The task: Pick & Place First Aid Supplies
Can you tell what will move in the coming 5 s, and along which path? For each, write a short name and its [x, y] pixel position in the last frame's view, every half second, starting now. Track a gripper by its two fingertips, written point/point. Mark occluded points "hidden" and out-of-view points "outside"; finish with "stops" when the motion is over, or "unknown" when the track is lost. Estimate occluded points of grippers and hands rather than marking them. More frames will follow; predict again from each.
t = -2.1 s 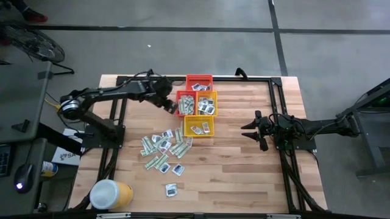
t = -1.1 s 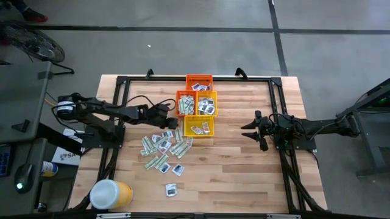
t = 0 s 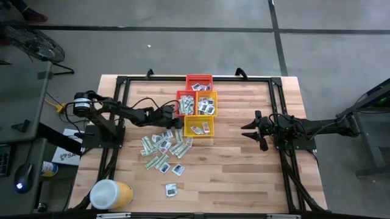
wrapped bandage strip: [182, 130] [182, 130] [182, 130] [182, 130] [182, 131] [176, 130] [175, 120] [177, 110] [182, 105] stops
robot's left gripper: [180, 123]/[186, 124] [181, 123]/[187, 124] [182, 125]/[187, 125] [182, 126]/[183, 127] [183, 127]/[183, 127] [176, 124]/[176, 124] [174, 115]/[174, 115] [175, 103]/[175, 103] [182, 98]/[182, 98] [187, 100]/[187, 100] [184, 100]/[188, 100]

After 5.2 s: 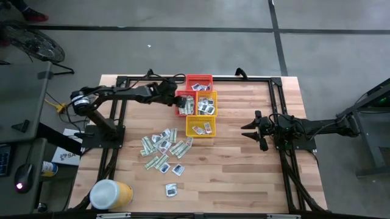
wrapped bandage strip: [174, 135] [174, 135] [174, 135] [174, 134] [174, 134] [175, 133] [176, 130] [174, 131] [177, 123] [180, 115] [183, 107]
robot's left gripper: [180, 101]/[184, 102] [175, 116]/[177, 121] [171, 129]/[171, 134] [174, 128]/[174, 133] [174, 126]/[174, 132] [173, 128]/[174, 134] [173, 131]/[174, 132] [173, 129]/[173, 129] [181, 108]/[181, 108] [186, 100]/[186, 100] [186, 103]/[186, 103]

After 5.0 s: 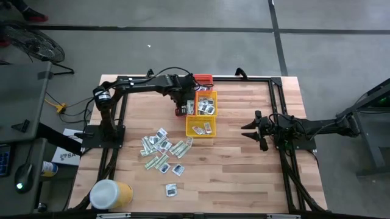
robot's left gripper: [186, 103]/[186, 103] [184, 97]/[184, 101] [181, 97]/[182, 102] [169, 109]/[171, 113] [160, 130]/[163, 133] [162, 133]/[165, 135] [163, 133]/[166, 136] [163, 135]/[167, 138] [164, 137]/[167, 140] [164, 139]/[167, 142] [165, 141]/[165, 141]

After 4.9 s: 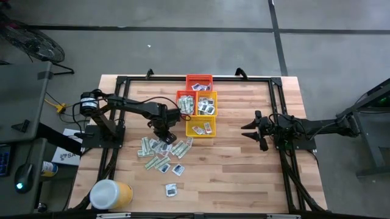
wrapped bandage strip: [160, 145] [163, 139] [166, 133] [169, 127] [180, 111] [181, 106] stops
robot's left gripper: [165, 140]/[166, 141] [165, 140]/[165, 140] [165, 137]/[165, 137] [172, 118]/[172, 118] [181, 101]/[181, 101] [187, 97]/[187, 97] [188, 98]/[189, 98] [177, 99]/[181, 99] [164, 113]/[169, 114] [159, 129]/[164, 130] [162, 133]/[167, 136]

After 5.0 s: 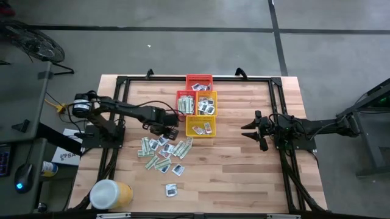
square alcohol wipe packet: [163, 139] [162, 140] [162, 136] [169, 123] [187, 108] [197, 103] [201, 104] [205, 104] stops
robot's left gripper: [162, 133]/[167, 136] [161, 136]/[164, 138] [163, 134]/[163, 134] [171, 118]/[171, 118] [190, 101]/[190, 101] [203, 96]/[203, 96] [203, 96]/[203, 96] [202, 97]/[206, 95] [186, 95]/[191, 95] [170, 105]/[176, 105] [156, 131]/[162, 131]

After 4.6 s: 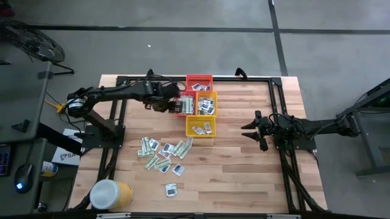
square alcohol wipe packet: [154, 144] [154, 144] [154, 144] [154, 144] [154, 144] [153, 145] [156, 141] [165, 133] [180, 119] [198, 107] [203, 107]
robot's left gripper: [167, 109]/[173, 110] [154, 133]/[160, 134] [148, 138]/[154, 139] [149, 137]/[154, 138] [151, 138]/[156, 141] [150, 140]/[155, 142] [153, 141]/[153, 141] [162, 134]/[162, 134] [178, 113]/[178, 113] [197, 98]/[197, 98] [206, 98]/[206, 98]

